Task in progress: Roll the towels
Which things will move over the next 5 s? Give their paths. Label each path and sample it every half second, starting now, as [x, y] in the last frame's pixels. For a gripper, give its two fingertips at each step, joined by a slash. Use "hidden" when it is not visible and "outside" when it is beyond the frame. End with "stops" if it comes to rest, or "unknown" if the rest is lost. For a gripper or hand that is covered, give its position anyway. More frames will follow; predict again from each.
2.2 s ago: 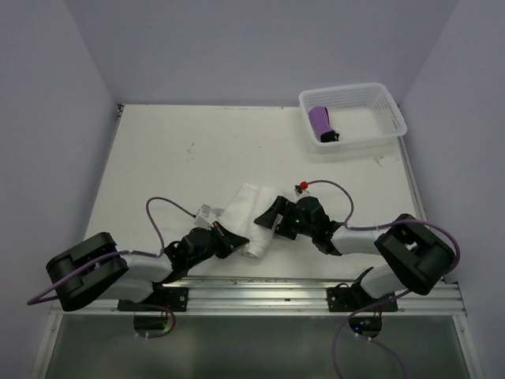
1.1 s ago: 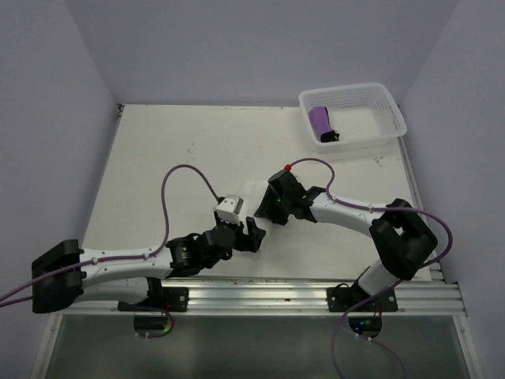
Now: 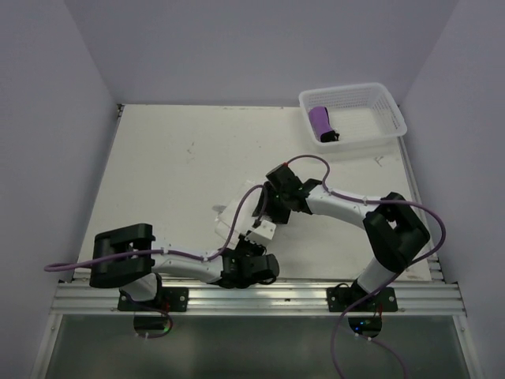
white towel: [249, 216] [251, 219] [257, 221] [259, 221] [259, 221] [259, 220] [259, 218] [258, 215] [258, 211] [256, 208] [254, 204]
robot's right gripper: [255, 214]/[269, 220] [258, 211]/[278, 218] [267, 196]/[288, 204] [277, 199]/[283, 201] [276, 198]/[283, 200] [274, 193]/[288, 197] [279, 165]/[301, 173] [279, 216]/[296, 224] [261, 219]/[276, 225] [253, 210]/[264, 216] [254, 206]/[257, 208]

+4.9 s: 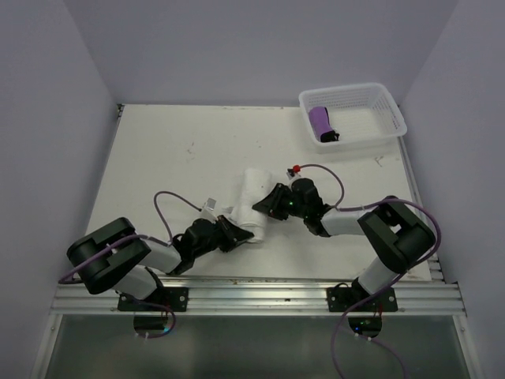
robot's left gripper: [252, 236]/[253, 235] [233, 231]/[246, 228] [237, 223]/[258, 230] [243, 222]/[263, 234] [255, 222]/[275, 235] [258, 224]/[258, 224] [254, 224]/[254, 224] [255, 229]/[256, 229] [254, 233]/[254, 233] [258, 235]/[258, 235] [256, 237]/[259, 235]
robot's right gripper: [254, 207]/[257, 209] [258, 201]/[262, 203] [260, 201]/[264, 204] [260, 203]/[264, 205] [259, 203]/[264, 205] [258, 202]/[265, 204] [256, 200]/[276, 210] [257, 203]/[277, 214] [255, 203]/[275, 213] [253, 205]/[273, 213] [254, 207]/[268, 210]

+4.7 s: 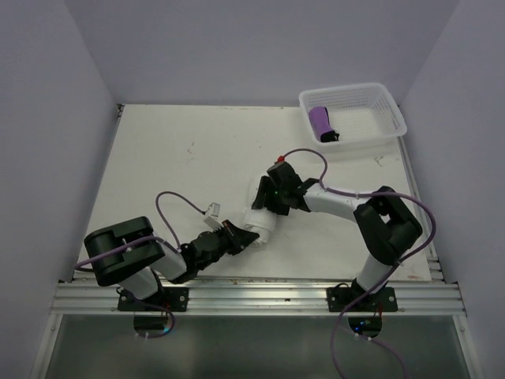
white towel: [262, 208] [261, 209] [260, 206] [265, 193] [299, 120] [333, 98] [344, 99] [348, 104] [350, 108] [351, 111] [350, 116]
robot's left gripper: [257, 235]/[258, 235] [251, 240]/[260, 237] [235, 236]/[252, 234] [222, 222]/[246, 221] [209, 206]/[236, 205] [199, 196]/[228, 197] stops
robot's right gripper: [254, 207]/[270, 211] [254, 205]/[267, 207] [254, 203]/[268, 203] [256, 194]/[270, 191] [294, 120]/[310, 119] [331, 91]/[347, 90] [336, 103]/[350, 102] [336, 109]/[349, 109] [344, 112]/[357, 112] [339, 112]/[360, 112] [336, 118]/[359, 122]

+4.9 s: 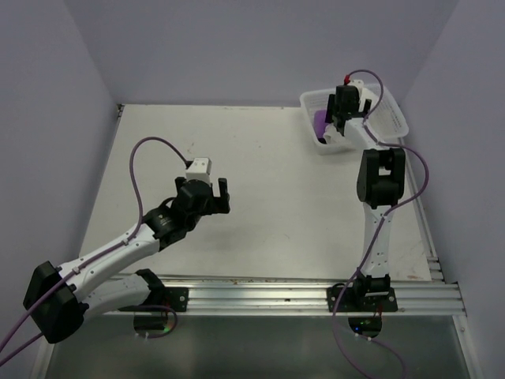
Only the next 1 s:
robot's right gripper: [336, 118]/[359, 121] [336, 112]/[359, 118] [325, 114]/[349, 119]

